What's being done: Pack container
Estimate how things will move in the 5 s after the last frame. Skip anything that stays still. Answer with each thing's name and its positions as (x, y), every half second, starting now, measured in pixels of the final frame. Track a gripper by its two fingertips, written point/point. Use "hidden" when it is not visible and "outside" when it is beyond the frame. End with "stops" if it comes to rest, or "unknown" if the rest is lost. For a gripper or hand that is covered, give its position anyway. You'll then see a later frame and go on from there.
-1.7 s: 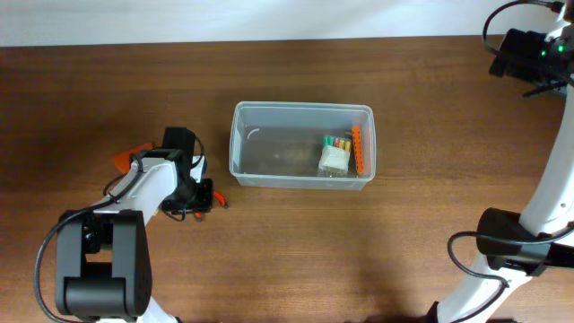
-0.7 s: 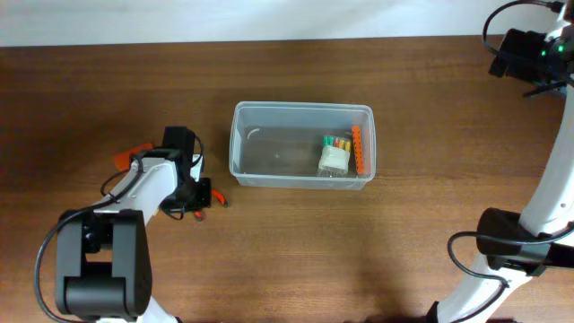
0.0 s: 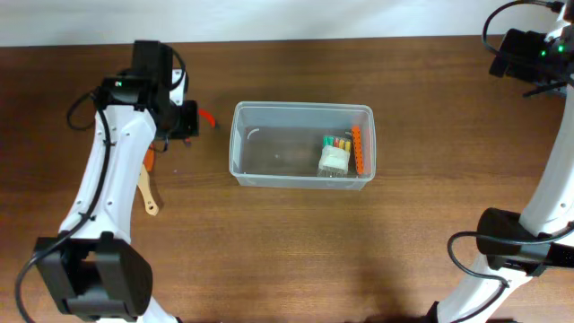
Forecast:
red-handled pliers: (193, 120) (247, 124) (288, 135) (287, 148) (286, 156) stops
robot's left gripper: (183, 128)/(186, 128) (243, 126)/(246, 127) (275, 139)/(278, 140) (276, 150)/(279, 152) (275, 157)/(279, 159) (265, 146)/(288, 155) (181, 92)/(218, 93) (118, 111)/(159, 101) (119, 167)/(157, 155) (127, 196)/(163, 183) (138, 194)/(164, 183)

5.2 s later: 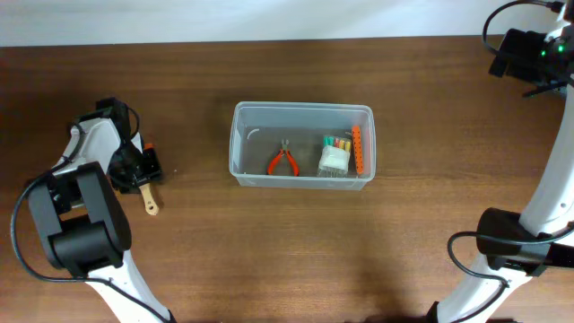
orange scraper with wooden handle: (138, 175) (140, 173) (181, 152) (230, 126) (278, 111) (305, 137) (306, 153) stops
robot's left gripper: (143, 192)/(160, 185) (148, 190)/(156, 187) (134, 152)/(143, 149) (185, 109)/(195, 108) (265, 121)/(273, 127) (291, 140)/(296, 147) (288, 154)/(298, 166) (263, 92)/(297, 116) (123, 78)/(170, 66) (121, 96)/(168, 84) (72, 111)/(134, 92)

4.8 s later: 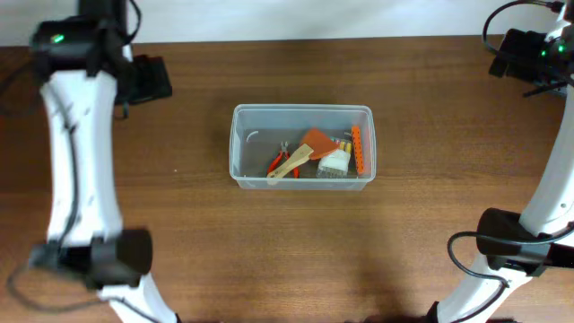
robot's left gripper: (106, 104)/(158, 89) (81, 156)/(139, 135) (127, 207)/(172, 191) (123, 212)/(168, 195) stops
robot's right gripper: (501, 64)/(558, 82) (501, 64)/(558, 82) (501, 64)/(558, 82) (502, 64)/(560, 82) (508, 42)/(566, 58) (446, 26)/(505, 36) (502, 94)/outside (471, 105)/(534, 120) (419, 116)/(464, 129) stops

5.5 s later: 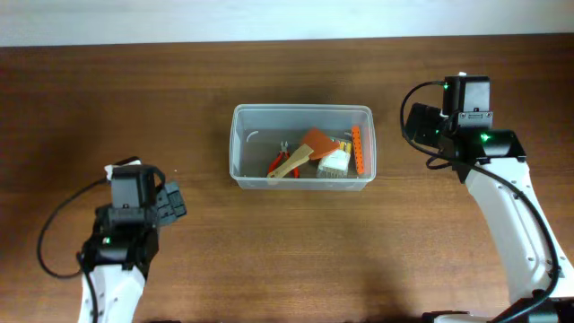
robot's left gripper: (120, 210)/(166, 193) (90, 217)/(142, 194) (107, 235)/(156, 216) (133, 220)/(177, 208) stops
robot's right gripper: (416, 119)/(461, 131) (416, 119)/(461, 131) (416, 119)/(461, 131) (416, 119)/(461, 131) (416, 119)/(461, 131) (416, 119)/(461, 131) (417, 118)/(462, 130) (473, 108)/(529, 127) (500, 187)/(561, 206) (473, 187)/(528, 201) (438, 186)/(486, 192)

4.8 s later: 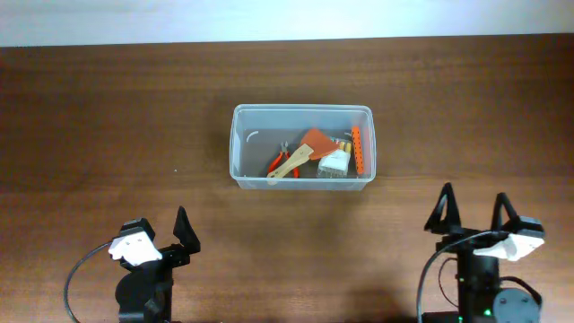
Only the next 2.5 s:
robot's right gripper: (447, 184)/(497, 193) (429, 188)/(476, 193) (421, 188)/(466, 194) (417, 191)/(460, 196) (414, 193)/(457, 199) (414, 194)/(457, 199)

